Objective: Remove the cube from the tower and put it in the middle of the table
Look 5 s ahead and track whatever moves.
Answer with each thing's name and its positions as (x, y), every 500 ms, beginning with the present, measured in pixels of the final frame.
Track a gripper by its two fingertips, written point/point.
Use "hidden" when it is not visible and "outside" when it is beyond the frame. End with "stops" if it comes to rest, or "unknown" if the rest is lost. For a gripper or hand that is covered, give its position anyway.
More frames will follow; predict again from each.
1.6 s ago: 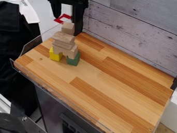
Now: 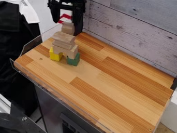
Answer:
plain wooden cube: (68, 29) (68, 29) (67, 29) (66, 24) (75, 21) (97, 31) (109, 46) (110, 58) (108, 65) stops
black robot gripper: (56, 23)/(75, 25) (57, 25)/(74, 27) (58, 28)/(73, 30) (58, 25)/(72, 27) (66, 20)/(81, 22) (88, 30)/(101, 35) (100, 45)/(112, 50) (101, 57)/(113, 63) (98, 63)/(111, 70) (97, 47)/(114, 54) (92, 27)/(111, 33)

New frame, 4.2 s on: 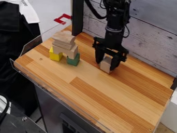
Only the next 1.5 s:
black robot gripper: (98, 63)/(112, 70) (97, 37)/(115, 43) (87, 23)/(107, 28) (79, 18)/(99, 23)

